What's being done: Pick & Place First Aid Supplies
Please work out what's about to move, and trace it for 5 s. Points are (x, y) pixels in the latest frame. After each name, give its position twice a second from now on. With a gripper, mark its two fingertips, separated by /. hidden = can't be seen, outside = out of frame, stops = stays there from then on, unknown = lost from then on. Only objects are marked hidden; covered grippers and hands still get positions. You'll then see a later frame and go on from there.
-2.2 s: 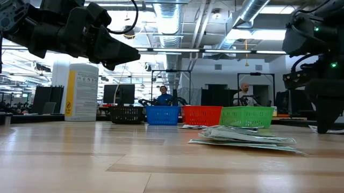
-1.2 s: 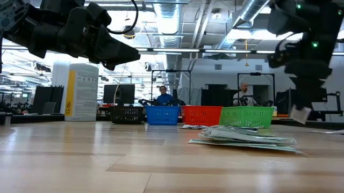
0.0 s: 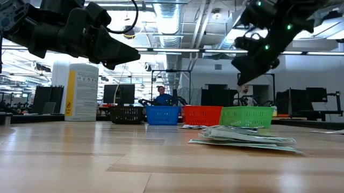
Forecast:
small white packet: (329, 132) (329, 132) (329, 132) (329, 132) (329, 132) (329, 132) (330, 132) (331, 132) (332, 131) (323, 125) (303, 112)
robot's right gripper: (239, 85)/(239, 84) (242, 93)/(246, 91) (247, 87)/(250, 85) (269, 95)/(272, 94) (293, 106)/(295, 105) (308, 119)/(312, 118) (313, 128)/(320, 126) (314, 135)/(320, 134) (317, 135)/(318, 135) (315, 131)/(315, 131) (295, 112)/(295, 112)

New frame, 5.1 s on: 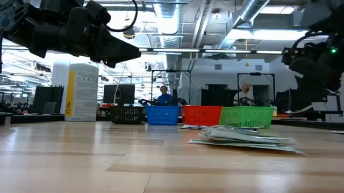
small white packet: (299, 110) (279, 94) (245, 75) (245, 89) hidden hidden hidden hidden hidden hidden hidden
robot's left gripper: (140, 55)/(138, 52) (141, 55)/(139, 52) (141, 54)/(139, 51) (141, 55)/(138, 52) (141, 55)/(138, 52) (141, 53)/(139, 50) (142, 48)/(140, 44) stops
robot's right gripper: (292, 109)/(292, 109) (273, 95)/(273, 95) (240, 75)/(240, 75) (242, 88)/(242, 88) (239, 91)/(243, 89) (282, 92)/(286, 92) (322, 105)/(327, 105) outside outside outside outside

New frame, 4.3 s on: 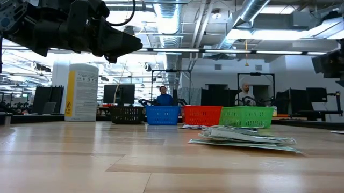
beige wrapped bandage: (339, 132) (339, 132) (336, 129) (318, 114) (301, 99) (279, 87) (255, 87) hidden hidden hidden hidden
robot's right gripper: outside outside outside outside (336, 101)/(336, 100) (284, 81)/(284, 81) (257, 85)/(257, 85) (252, 89)/(252, 87) (273, 87)/(272, 82) (328, 103)/(326, 101) outside

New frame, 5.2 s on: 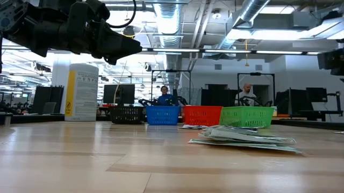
small white packet: (341, 132) (341, 132) (341, 132) (341, 131) (342, 131) hidden hidden hidden hidden hidden (317, 115)
robot's right gripper: outside outside outside outside outside outside (338, 105)/(336, 105) outside outside outside (311, 107)/(311, 107)

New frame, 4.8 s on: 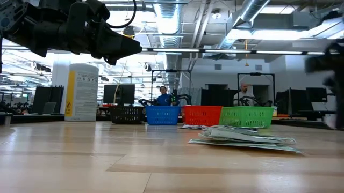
small white packet: (333, 121) (293, 105) (253, 89) (230, 85) (231, 95) hidden hidden hidden hidden hidden hidden
robot's left gripper: (141, 50)/(139, 46) (141, 50)/(139, 46) (141, 50)/(139, 46) (141, 50)/(139, 46) (141, 50)/(139, 46) (141, 50)/(139, 46) (141, 50)/(140, 46) (143, 45)/(141, 41) (168, 43)/(168, 38) (197, 64)/(199, 61) (197, 68)/(199, 65)
robot's right gripper: (340, 127)/(339, 127) (274, 84)/(274, 84) (231, 72)/(231, 72) (231, 95)/(231, 95) (232, 100)/(232, 99) (232, 100)/(234, 100) (222, 85)/(223, 85) (243, 94)/(242, 94) (268, 93)/(265, 92) (281, 94)/(277, 92) (281, 94)/(277, 93)

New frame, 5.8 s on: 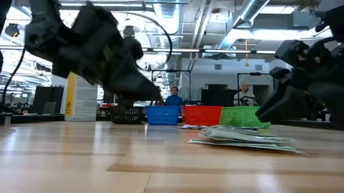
flat white sachet: (248, 128) (248, 128) (248, 128) (248, 128) (247, 129) (247, 130) (246, 130) (246, 129) (239, 125) (221, 110) (207, 98)
robot's left gripper: (161, 99)/(160, 94) (150, 68)/(149, 63) (149, 71)/(148, 66) (149, 70)/(147, 64) (149, 70)/(147, 64) (149, 68)/(147, 63) (149, 67)/(148, 61) stops
robot's right gripper: (260, 120)/(257, 116) (249, 119)/(247, 114) (245, 120)/(241, 116) (247, 125)/(242, 121) (247, 127)/(243, 123) (247, 130)/(242, 126) (247, 131)/(243, 128) (245, 129)/(244, 129) (238, 122)/(238, 122) (222, 106)/(222, 106) (199, 87)/(199, 87)

